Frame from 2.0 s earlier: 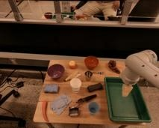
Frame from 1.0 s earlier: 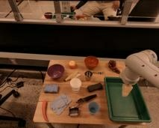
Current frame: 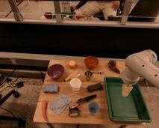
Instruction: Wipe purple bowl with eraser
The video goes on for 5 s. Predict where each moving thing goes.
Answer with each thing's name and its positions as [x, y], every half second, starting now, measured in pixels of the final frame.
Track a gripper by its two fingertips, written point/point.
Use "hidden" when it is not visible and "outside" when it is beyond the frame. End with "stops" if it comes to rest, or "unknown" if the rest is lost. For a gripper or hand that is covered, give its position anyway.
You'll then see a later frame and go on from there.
robot's right gripper: [124, 94]/[120, 75] [121, 94]/[116, 76] [117, 95]/[111, 76] [112, 96]/[105, 78] [112, 96]/[104, 78] [107, 94]/[100, 75] [101, 91]/[95, 74] [98, 90]/[93, 75] [97, 90]/[92, 75] [96, 91]/[91, 76] [96, 91]/[92, 77]

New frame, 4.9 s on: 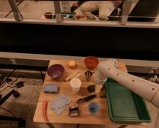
black eraser: [95, 88] [95, 88] [95, 88] [95, 86] [96, 82] [96, 77] [82, 74] [68, 69] [61, 68] [60, 70] [58, 71]
robot's right gripper: [96, 91]/[92, 77] [97, 91]/[93, 77] [97, 91]/[94, 78] [96, 87]/[95, 82] [98, 80]/[98, 79] [98, 74]/[98, 73] [84, 72]/[83, 71] [68, 67]/[67, 66] [62, 64]/[61, 64] [61, 69]/[61, 68] [60, 70]/[59, 69]

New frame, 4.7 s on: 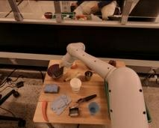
black eraser: [59, 71] [57, 70] [55, 70] [53, 70] [50, 71] [51, 72] [53, 72] [57, 72] [55, 71] [53, 70] [49, 71]
purple bowl: [56, 71] [56, 71] [56, 71] [56, 72] [56, 72] [56, 72] [56, 72] [55, 71] [54, 73] [52, 74] [52, 74]
robot's right gripper: [61, 69]/[60, 69] [59, 69]/[59, 69] [57, 68]/[57, 67] [54, 67]/[53, 67] [51, 68]/[50, 68] [50, 70]/[49, 69] [53, 71]/[52, 70] [59, 70]/[58, 69] [58, 68]/[58, 67] [56, 66]/[55, 65] [50, 67]/[50, 66]

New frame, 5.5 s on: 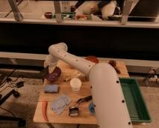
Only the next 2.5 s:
black eraser: [45, 72] [44, 74] [52, 74] [52, 72] [49, 72] [46, 73]
robot's right gripper: [46, 69]/[45, 68] [45, 71]/[44, 70] [53, 71]/[52, 71] [54, 69]/[53, 68] [50, 68]/[50, 67] [46, 70]/[45, 69]

